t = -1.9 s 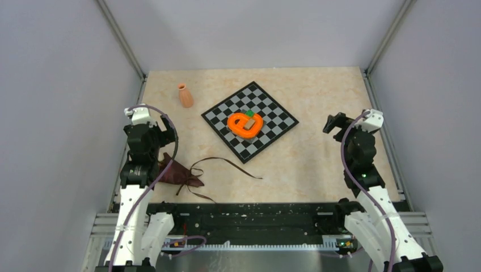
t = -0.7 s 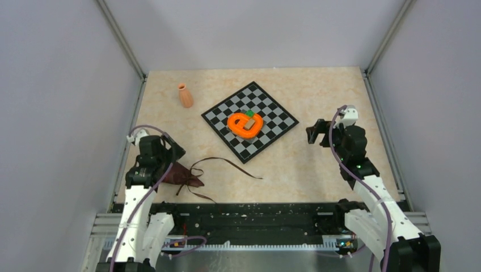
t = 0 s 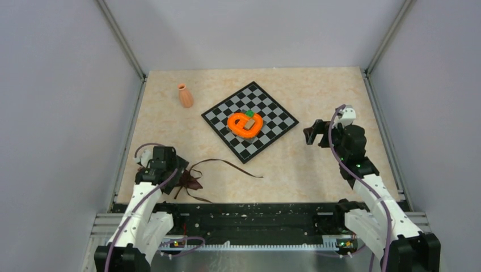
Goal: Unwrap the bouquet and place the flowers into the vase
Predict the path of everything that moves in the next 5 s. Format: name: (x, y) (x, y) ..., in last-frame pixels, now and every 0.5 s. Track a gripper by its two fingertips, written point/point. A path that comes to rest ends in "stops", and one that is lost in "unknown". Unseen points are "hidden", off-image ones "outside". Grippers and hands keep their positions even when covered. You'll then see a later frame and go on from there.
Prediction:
flower bouquet in maroon wrapping: (169, 177) (172, 170) (175, 162) (179, 154) (180, 152) (181, 150) (184, 147) (188, 144) (192, 142) (195, 142) (197, 141)
brown ribbon: (204, 175) (208, 171) (212, 167) (216, 162) stops
robot's left gripper: (173, 184)/(185, 166) (172, 187)/(185, 169) (176, 174)/(187, 162) (189, 162)/(198, 156) (192, 160)/(203, 154) (179, 164)/(186, 152) (172, 159)/(177, 149) (175, 154)/(179, 149) (183, 142)/(183, 142) (189, 140)/(192, 138) (185, 144)/(199, 135)
robot's right gripper: (305, 129)/(325, 129) (305, 129)/(325, 129) (304, 130)/(324, 130) (304, 130)/(323, 130) (302, 133)/(321, 133) (301, 132)/(319, 132) (300, 133)/(318, 132) (299, 133)/(317, 132) (299, 133)/(317, 132) (295, 135)/(312, 133) (263, 155)/(278, 148)

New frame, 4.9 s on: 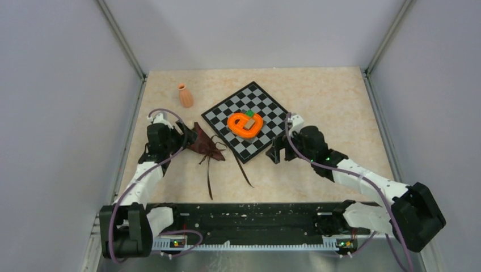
robot's left gripper: (184, 142)/(197, 134) (200, 158)/(213, 151) (206, 164)/(214, 159) (203, 163)/(207, 161) (196, 165)/(206, 159) (191, 168)/(206, 159) (197, 174)/(209, 166) (200, 169)/(207, 164) (202, 167)/(206, 164) (204, 167)/(205, 166) (205, 163)/(205, 163)
robot's right gripper: (266, 152)/(282, 145) (243, 175)/(258, 166) (245, 185)/(256, 178) (243, 190)/(251, 184) (247, 186)/(247, 186) (229, 162)/(229, 162) (235, 135)/(235, 134) (242, 127)/(242, 127) (243, 128)/(243, 128) (243, 128)/(243, 128) (248, 126)/(249, 126)

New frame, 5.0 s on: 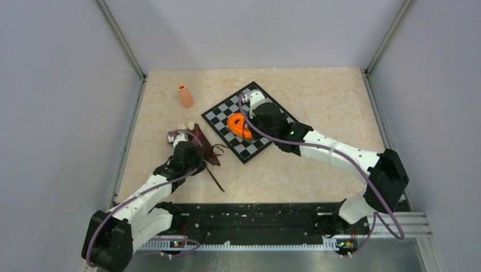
robot's left gripper: (205, 163)/(205, 163) (201, 167)/(201, 167) (198, 171)/(198, 171) (195, 171)/(195, 171) (192, 170)/(192, 170) (191, 170)/(191, 170) (190, 169)/(190, 169) (193, 168)/(193, 168) (194, 168)/(204, 163) (194, 175)/(204, 168) (195, 173)/(199, 171)
robot's right gripper: (249, 126)/(249, 126) (261, 118)/(261, 118) (267, 122)/(268, 122) (271, 122)/(271, 122) (279, 120)/(279, 120) (282, 119)/(282, 119) (282, 121)/(282, 121) (283, 123)/(284, 123) (275, 130)/(276, 130) stops

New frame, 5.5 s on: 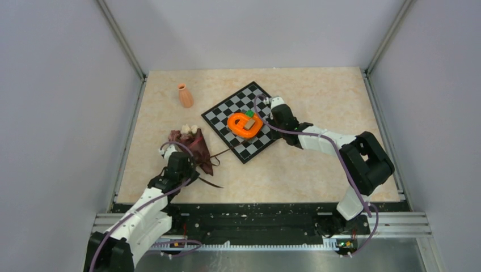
robot's left gripper: (197, 173)/(197, 173) (191, 170)/(191, 170) (190, 173)/(190, 173) (190, 174)/(190, 174) (192, 174)/(192, 174) (192, 171)/(192, 171) (190, 169)/(190, 169) (186, 168)/(186, 168) (180, 166)/(180, 166) (171, 161)/(171, 161) (164, 163)/(164, 163)
robot's right gripper: (273, 130)/(274, 130) (280, 129)/(280, 129) (284, 128)/(285, 128) (288, 127)/(289, 127) (297, 124)/(297, 124) (306, 122)/(307, 122) (311, 123)/(311, 123) (315, 122)/(315, 122) (317, 123)/(317, 123) stops

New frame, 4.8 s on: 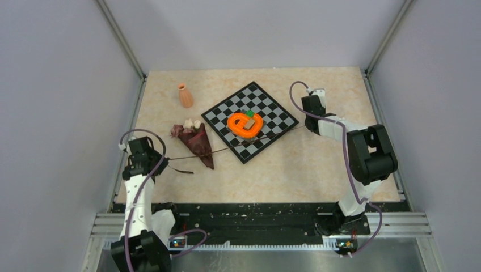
robot's left gripper: (166, 163)/(166, 163) (159, 162)/(159, 162) (155, 163)/(155, 163) (152, 164)/(152, 164) (151, 164)/(154, 161) (151, 162)/(165, 147) (177, 148)/(190, 138) (189, 154)/(201, 142) (190, 152)/(201, 139) (188, 154)/(200, 142) (191, 154)/(197, 147)
robot's right gripper: (319, 123)/(319, 123) (320, 123)/(320, 123) (322, 124)/(322, 124) (323, 124)/(324, 124) (321, 124)/(323, 124) (310, 119)/(327, 119) (288, 108)/(306, 107) (241, 136)/(254, 128) (230, 147)/(241, 139) (217, 152)/(225, 144) (206, 159)/(211, 151)

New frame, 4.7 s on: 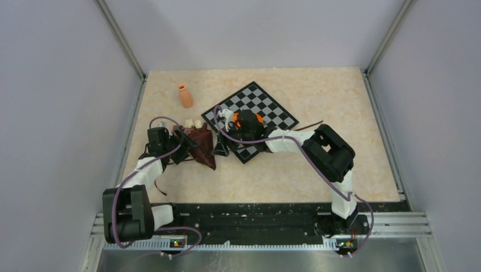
robot's left gripper: (189, 154)/(198, 144) (192, 154)/(197, 149) (193, 154)/(195, 152) (195, 154)/(195, 154) (194, 154)/(194, 154) (195, 154)/(195, 154) (194, 153)/(196, 152) (183, 148)/(196, 140) (179, 155)/(193, 145) (181, 150)/(197, 144) (202, 158)/(215, 156)
robot's right gripper: (212, 154)/(218, 146) (205, 160)/(210, 152) (206, 163)/(208, 156) (211, 163)/(211, 163) (218, 168)/(218, 167) (213, 160)/(213, 160) (208, 158)/(209, 158) (207, 159)/(211, 154) (206, 158)/(210, 152) (206, 161)/(211, 154) (207, 162)/(212, 156)

